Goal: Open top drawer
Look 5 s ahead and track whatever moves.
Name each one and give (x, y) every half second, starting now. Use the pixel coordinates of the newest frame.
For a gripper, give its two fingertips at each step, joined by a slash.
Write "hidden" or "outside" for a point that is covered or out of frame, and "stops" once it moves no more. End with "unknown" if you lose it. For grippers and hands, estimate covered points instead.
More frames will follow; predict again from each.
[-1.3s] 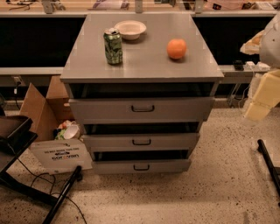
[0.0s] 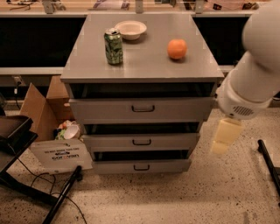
grey top drawer: (142, 104) (142, 104) (142, 104) (142, 104) (142, 104) (142, 105) (143, 111) (143, 119) (144, 119) (144, 123) (144, 126)
robot gripper with yellow fingers: (216, 158)/(213, 147) (207, 150)/(204, 140) (196, 143)/(195, 133) (189, 137)/(187, 128) (187, 133)/(186, 124) (188, 129)/(187, 122) (194, 127)/(193, 122) (200, 132)/(199, 128) (202, 134)/(201, 130) (205, 142)/(204, 137) (208, 148)/(207, 143)

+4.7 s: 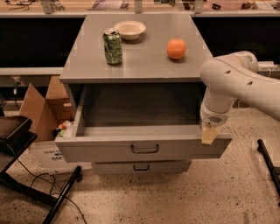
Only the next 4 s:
grey top drawer: (143, 125) (144, 127) (144, 130) (145, 133) (145, 137) (144, 139) (145, 142) stops
robot gripper with yellow fingers: (206, 144)/(205, 139) (209, 150)/(207, 144) (211, 155)/(210, 150) (214, 162)/(213, 157) (218, 168)/(216, 163) (222, 176)/(221, 171) (232, 194)/(230, 188) (243, 213)/(239, 204) (247, 220)/(242, 210)

